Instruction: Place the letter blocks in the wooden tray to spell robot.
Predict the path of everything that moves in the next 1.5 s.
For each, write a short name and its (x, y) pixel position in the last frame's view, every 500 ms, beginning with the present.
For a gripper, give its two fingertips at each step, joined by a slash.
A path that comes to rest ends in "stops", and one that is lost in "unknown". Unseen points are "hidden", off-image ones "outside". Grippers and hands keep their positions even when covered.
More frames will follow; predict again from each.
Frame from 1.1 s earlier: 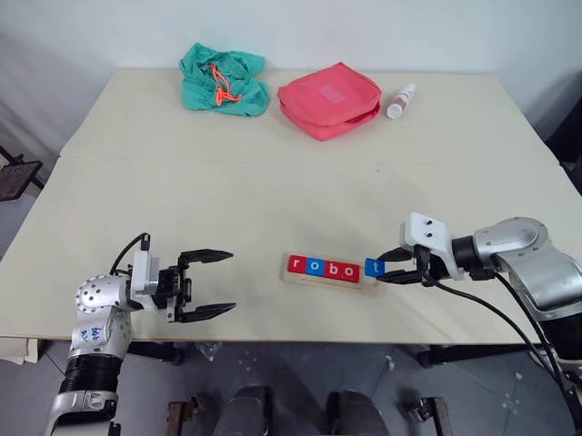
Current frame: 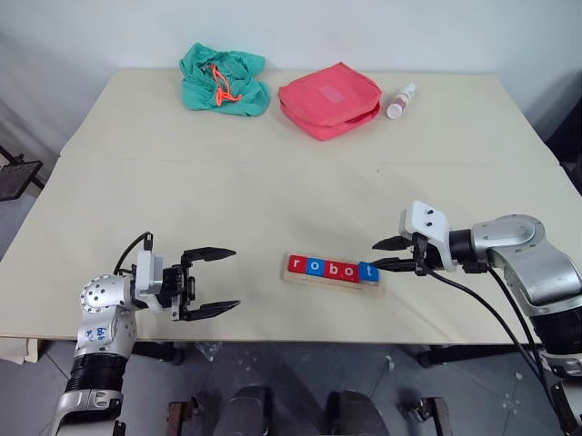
left gripper: (236, 253)/(240, 302) (236, 253)/(240, 302) (236, 253)/(240, 302) (220, 226)/(235, 268)
right gripper: (372, 247)/(369, 263) (371, 250)/(371, 253) (366, 245)/(366, 249) (421, 261)/(417, 287)

